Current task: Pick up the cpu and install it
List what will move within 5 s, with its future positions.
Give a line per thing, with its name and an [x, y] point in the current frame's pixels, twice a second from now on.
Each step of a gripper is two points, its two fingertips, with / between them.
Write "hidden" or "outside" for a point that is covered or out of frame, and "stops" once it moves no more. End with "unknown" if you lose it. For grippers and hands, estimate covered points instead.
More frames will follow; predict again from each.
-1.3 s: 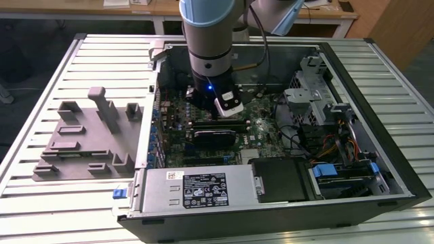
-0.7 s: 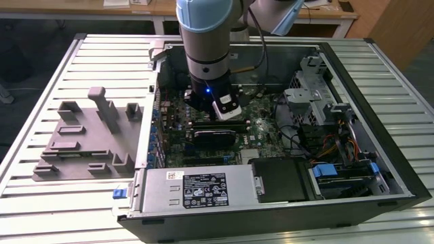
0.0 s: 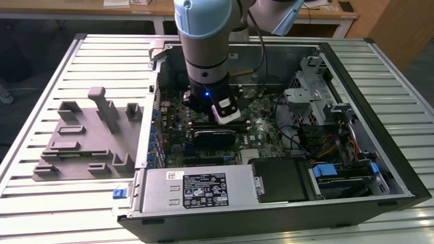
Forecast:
gripper: [212, 121]/[212, 121] [212, 120]/[212, 120] [210, 121]/[210, 121] [208, 120]/[208, 120] [207, 119]/[207, 119] [206, 120]/[205, 120] [205, 120]/[205, 120] [205, 120]/[204, 120] [205, 118]/[204, 118] stops

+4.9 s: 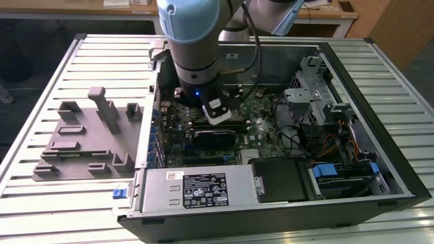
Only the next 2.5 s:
gripper: [205, 115]/[205, 115] [210, 115]/[209, 115] [214, 113]/[214, 113] [216, 111]/[216, 111] [218, 111]/[218, 111] [221, 110]/[221, 110]

